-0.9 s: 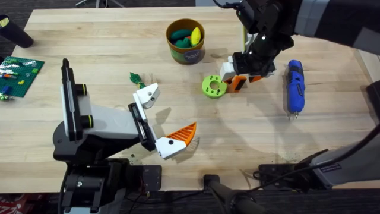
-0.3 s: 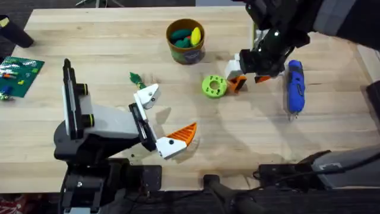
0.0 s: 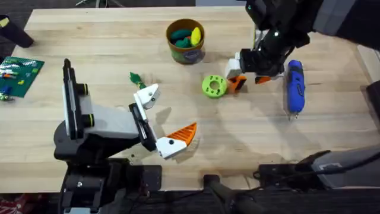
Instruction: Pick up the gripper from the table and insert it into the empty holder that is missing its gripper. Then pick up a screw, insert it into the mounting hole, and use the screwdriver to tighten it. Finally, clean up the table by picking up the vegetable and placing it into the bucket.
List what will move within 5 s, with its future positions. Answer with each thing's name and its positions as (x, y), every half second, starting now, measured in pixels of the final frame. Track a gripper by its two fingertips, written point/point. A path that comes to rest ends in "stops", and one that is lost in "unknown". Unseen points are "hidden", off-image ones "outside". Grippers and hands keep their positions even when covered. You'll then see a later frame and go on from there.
orange gripper finger piece: (237, 84) (237, 84) (237, 84) (239, 84) (250, 68) (258, 48) (244, 42) (223, 41) (216, 55) (218, 67) (211, 84)
robot's right gripper: (235, 80)/(256, 80) (233, 80)/(253, 80) (239, 80)/(246, 81) (242, 80)/(242, 80) (253, 66)/(253, 66) (281, 47)/(281, 47) (251, 48)/(251, 48) (231, 45)/(231, 45) (228, 58)/(228, 58) (227, 70)/(227, 70) (219, 84)/(219, 84)

